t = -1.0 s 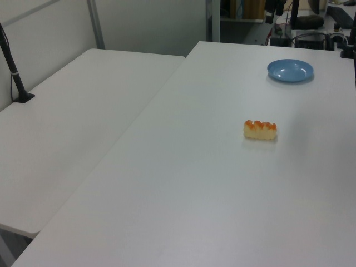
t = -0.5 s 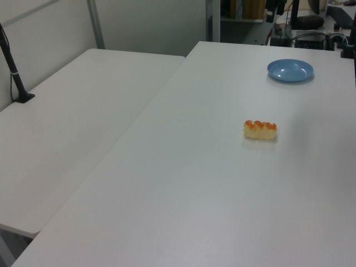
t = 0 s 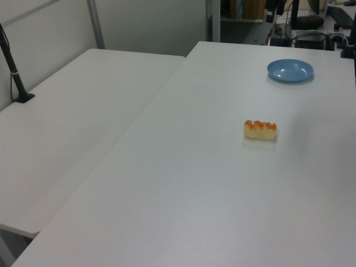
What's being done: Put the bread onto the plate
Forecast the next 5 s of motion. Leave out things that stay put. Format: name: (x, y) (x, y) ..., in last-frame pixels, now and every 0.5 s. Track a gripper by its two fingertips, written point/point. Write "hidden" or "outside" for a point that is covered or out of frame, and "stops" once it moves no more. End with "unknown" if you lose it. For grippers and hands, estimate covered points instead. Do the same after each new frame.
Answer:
golden bread loaf: (260, 130) (260, 130) (260, 130) (260, 130) (260, 130) (260, 130) (260, 130) (260, 130) (260, 130) (258, 125) (258, 117)
gripper: (279, 16)/(270, 23) (279, 16)/(270, 23) (279, 16)/(269, 24) (278, 17)/(269, 25) (278, 19)/(273, 27) (282, 35)/(281, 44) (276, 65)/(276, 76) (271, 92)/(269, 104) (260, 117)/(255, 130) (254, 121)/(250, 129) (252, 118)/(251, 120)

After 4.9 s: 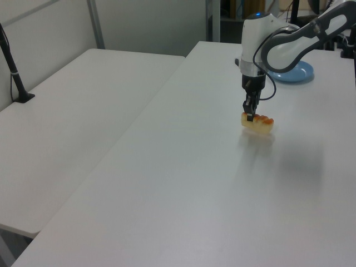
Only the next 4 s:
golden bread loaf: (257, 123) (264, 77) (282, 53) (289, 60) (290, 65) (289, 67) stops
gripper: (252, 119)/(251, 121) (259, 72)/(258, 73) (278, 51)/(278, 52) (284, 58)/(284, 59) (284, 63)/(284, 64) (285, 62)/(284, 66) (289, 48)/(286, 59) (291, 29)/(283, 36) (289, 15)/(275, 19)

